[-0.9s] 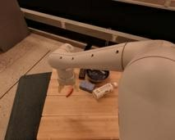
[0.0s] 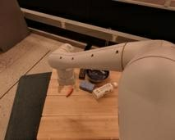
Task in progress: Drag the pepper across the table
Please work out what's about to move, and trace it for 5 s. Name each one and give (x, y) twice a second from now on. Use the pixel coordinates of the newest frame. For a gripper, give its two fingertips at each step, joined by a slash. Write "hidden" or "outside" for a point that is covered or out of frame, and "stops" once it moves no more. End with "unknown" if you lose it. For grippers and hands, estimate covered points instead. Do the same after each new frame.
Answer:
robot's right gripper: (61, 92)/(78, 90) (61, 92)/(78, 90) (61, 92)/(78, 90) (60, 88)/(77, 87) (61, 81)/(77, 80) (62, 81)/(78, 80) (68, 75)/(83, 73) (65, 77)/(79, 76) (64, 81)/(78, 78) (62, 85)/(75, 81) (63, 86)/(76, 83)

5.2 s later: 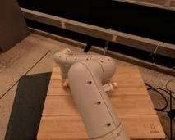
robot's right gripper: (64, 85)/(76, 83) (62, 85)/(75, 82) (63, 87)/(76, 83) (65, 89)/(77, 85) (65, 91)/(77, 86) (67, 90)/(76, 87) (70, 87)/(71, 87) (65, 77)/(66, 76) (55, 76)/(55, 76) (38, 81)/(39, 80) (31, 85)/(37, 80)

